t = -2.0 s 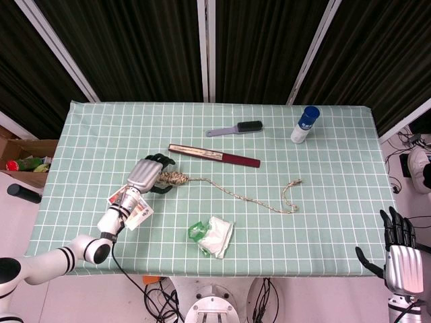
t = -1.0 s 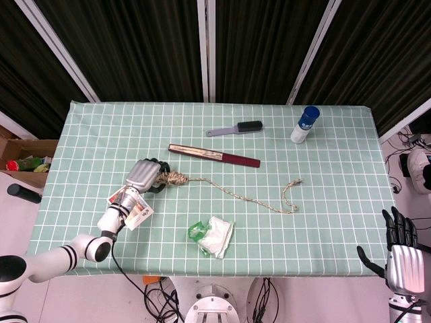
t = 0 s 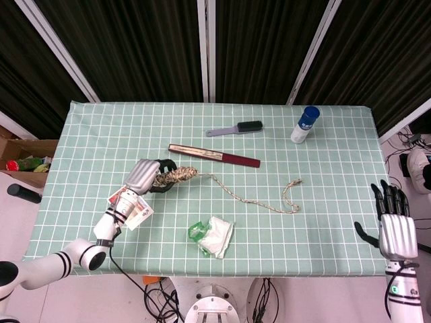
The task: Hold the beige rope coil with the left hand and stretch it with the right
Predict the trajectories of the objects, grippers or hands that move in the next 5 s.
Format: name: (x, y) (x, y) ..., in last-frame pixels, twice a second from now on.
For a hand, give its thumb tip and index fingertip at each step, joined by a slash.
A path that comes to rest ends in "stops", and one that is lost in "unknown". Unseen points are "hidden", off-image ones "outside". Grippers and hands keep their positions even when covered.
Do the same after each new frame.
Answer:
beige rope coil: (205, 180) (208, 186) (205, 184) (203, 183) (203, 183) (202, 183) (201, 181) (194, 174) (197, 176) (214, 195) (221, 208)
left robot hand: (173, 182)/(174, 170) (180, 190)/(182, 176) (179, 187)/(181, 173) (178, 186)/(180, 173) (177, 186)/(180, 172) (177, 186)/(180, 172) (176, 184)/(179, 170) (173, 177)/(175, 161) (183, 180)/(184, 164) (206, 202)/(212, 187) (215, 218)/(224, 201)
right robot hand: (356, 223)/(372, 184) (317, 192)/(310, 161) (293, 192)/(286, 171) (290, 192)/(285, 176) (289, 191)/(286, 177) (288, 189)/(286, 178) (290, 186)/(288, 176) (280, 185)/(280, 177) (249, 186)/(249, 180) (214, 168)/(214, 162) (205, 143)/(206, 137)

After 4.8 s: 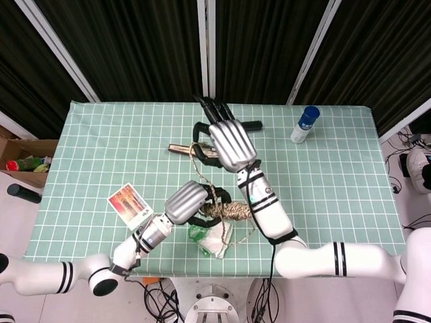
beige rope coil: (222, 209) (220, 205) (201, 183) (185, 162) (170, 145) (159, 139) (174, 155) (199, 194) (209, 199) (199, 178) (187, 157)
left robot hand: (220, 219)/(228, 203) (209, 217)/(217, 196) (190, 195)/(193, 166) (172, 171)/(168, 144) (152, 155)/(146, 129) (138, 145)/(132, 124) (164, 160)/(161, 141) (198, 200)/(200, 182) (201, 214)/(208, 192) (185, 192)/(188, 168) (168, 168)/(168, 143)
right robot hand: (195, 146)/(195, 140) (220, 138)/(222, 133) (249, 156)/(249, 151) (267, 173)/(267, 168) (284, 188)/(284, 183) (277, 207)/(277, 203) (239, 214)/(237, 208) (198, 188)/(196, 181) (216, 156)/(216, 150) (247, 165)/(247, 159) (275, 181)/(275, 176)

